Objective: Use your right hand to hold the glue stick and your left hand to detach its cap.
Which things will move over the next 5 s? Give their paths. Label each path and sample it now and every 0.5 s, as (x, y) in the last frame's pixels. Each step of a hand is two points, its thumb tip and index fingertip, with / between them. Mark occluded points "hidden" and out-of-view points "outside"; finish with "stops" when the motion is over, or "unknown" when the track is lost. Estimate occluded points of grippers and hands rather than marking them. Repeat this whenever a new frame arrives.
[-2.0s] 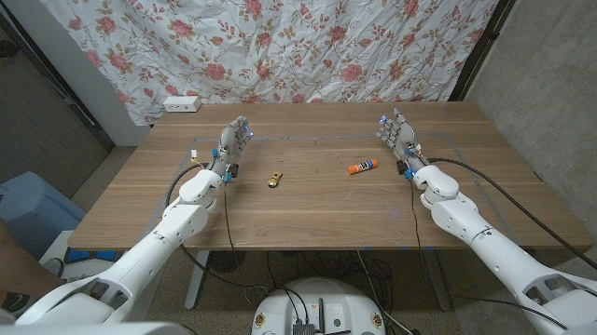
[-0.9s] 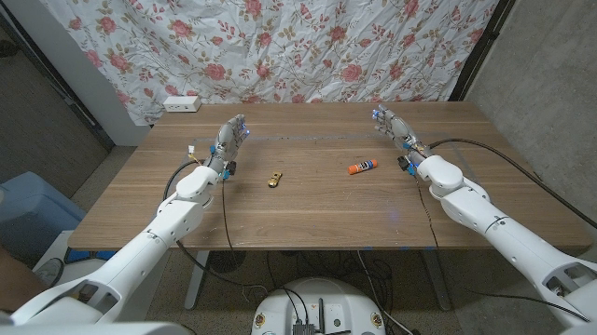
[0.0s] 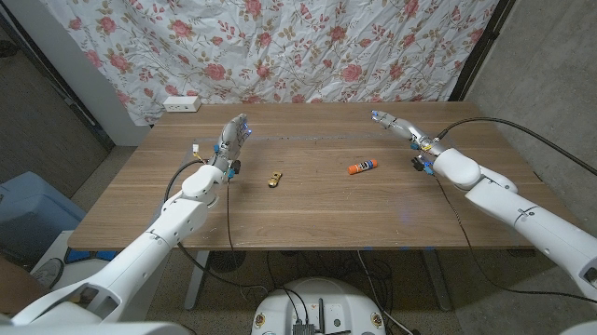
left robot hand: (250, 131)/(245, 115) (249, 133)/(243, 116) (250, 134)/(244, 117) (248, 135)/(242, 118) (243, 136)/(238, 119) (241, 138)/(235, 121) (241, 141)/(234, 125) (240, 143)/(234, 127) (240, 144)/(234, 128) stops
right robot hand: (383, 127)/(373, 113) (368, 130)/(369, 117) (366, 138)/(365, 121) (370, 145)/(363, 125) (371, 152)/(362, 132) (371, 159)/(360, 138) (371, 164)/(359, 143) (372, 167)/(358, 148) (372, 171)/(358, 152) (372, 173)/(358, 156) (371, 173)/(358, 159)

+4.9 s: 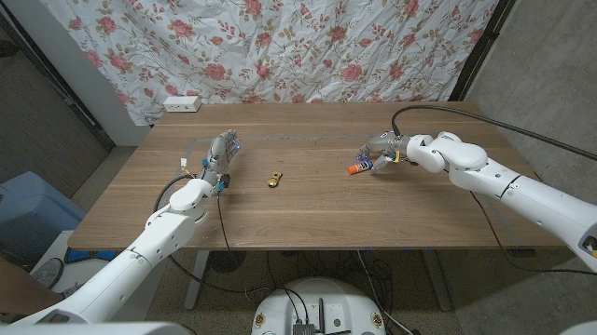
glue stick: (365, 166) (365, 166) (365, 166) (364, 166) (364, 166) (364, 166) (363, 161) (361, 157) (357, 151) (353, 146) (351, 143)
orange glue stick cap: (353, 169) (353, 169) (353, 169) (352, 169) (352, 170) (352, 169) (351, 163) (349, 157) (345, 151) (341, 145) (339, 141)
left robot hand: (239, 147)/(233, 131) (239, 149)/(233, 132) (239, 149)/(234, 133) (239, 150)/(234, 133) (239, 150)/(234, 133) (240, 149)/(234, 133) (240, 146)/(235, 130) (242, 143)/(237, 128) (245, 140)/(242, 125) (250, 135)/(250, 119) (255, 132)/(258, 117)
right robot hand: (371, 173)/(357, 158) (370, 172)/(359, 160) (370, 171)/(360, 161) (369, 170)/(361, 161) (368, 170)/(361, 162) (368, 170)/(361, 161) (367, 166)/(362, 158) (365, 161)/(361, 154) (362, 155)/(358, 148) (359, 150)/(355, 143) (357, 147)/(352, 140)

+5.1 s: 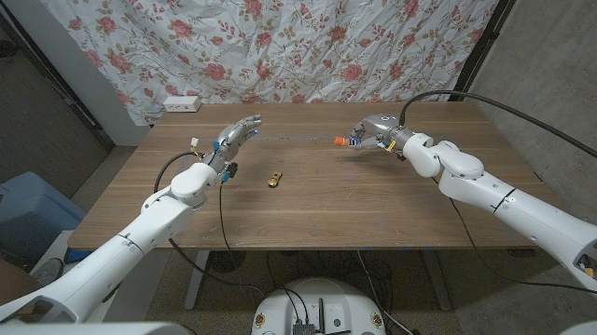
glue stick: (351, 142) (346, 141) (343, 139) (339, 137) (335, 135) (332, 133) (329, 132) (327, 131) stops
orange glue stick cap: (339, 140) (334, 140) (331, 138) (327, 136) (323, 134) (319, 132) (316, 131) stops
left robot hand: (256, 131)/(259, 116) (263, 129)/(269, 114) (271, 127)/(279, 114) (281, 127)/(288, 115) (291, 129)/(296, 117) (300, 131)/(304, 119) (306, 134)/(309, 121) (309, 136)/(311, 123) stops
right robot hand: (356, 147)/(352, 140) (352, 146)/(348, 138) (348, 144)/(344, 136) (344, 142)/(341, 133) (340, 140)/(337, 132) (335, 139)/(334, 131) (331, 137)/(330, 129) stops

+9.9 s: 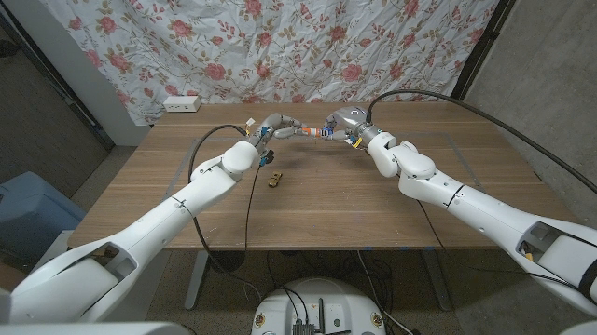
glue stick: (324, 132) (326, 132) (328, 132) (330, 132) (333, 134) (336, 137) (339, 140) (342, 142) (344, 145) (346, 146) (348, 148)
orange glue stick cap: (305, 131) (303, 131) (302, 130) (300, 130) (298, 132) (294, 137) (290, 139) (285, 141) (281, 142) (277, 144) (273, 145)
left robot hand: (303, 133)/(305, 128) (302, 133)/(303, 127) (301, 132)/(302, 126) (299, 133)/(300, 126) (296, 135)/(297, 128) (292, 139)/(294, 133) (287, 141)/(290, 136) (283, 142)/(285, 137) (278, 143)/(282, 138) (274, 144)/(278, 139) (270, 145)/(275, 140)
right robot hand: (326, 137)/(326, 128) (328, 137)/(328, 128) (330, 137)/(330, 128) (333, 137)/(333, 129) (336, 139)/(336, 130) (339, 142)/(339, 134) (342, 144)/(342, 136) (346, 146)/(345, 139) (348, 148)/(347, 141) (350, 150)/(348, 143) (351, 152)/(350, 145)

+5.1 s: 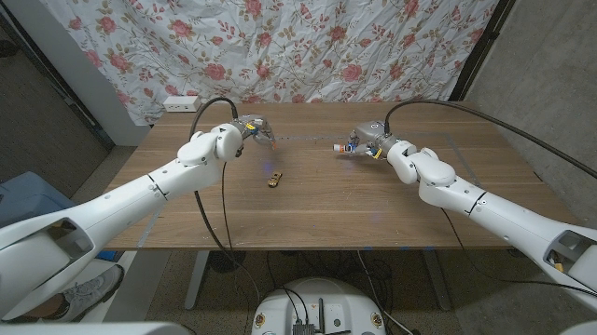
glue stick: (348, 149) (349, 154) (350, 157) stops
orange glue stick cap: (272, 145) (270, 151) (267, 155) (265, 161) stops
left robot hand: (270, 145)/(274, 140) (267, 150)/(271, 146) (264, 155)/(270, 151) (262, 161)/(267, 156) (261, 163)/(266, 159) (261, 164)/(266, 160) (261, 164)/(266, 159) (261, 163)/(265, 155) (260, 163)/(264, 148) (260, 159)/(260, 143) (260, 155)/(256, 140)
right robot hand: (352, 153)/(350, 145) (353, 157)/(352, 150) (354, 162)/(352, 154) (354, 164)/(353, 155) (354, 165)/(353, 156) (354, 166)/(353, 156) (354, 167)/(353, 156) (351, 169)/(351, 155) (348, 171)/(348, 152) (344, 165)/(346, 146) (343, 157)/(344, 140)

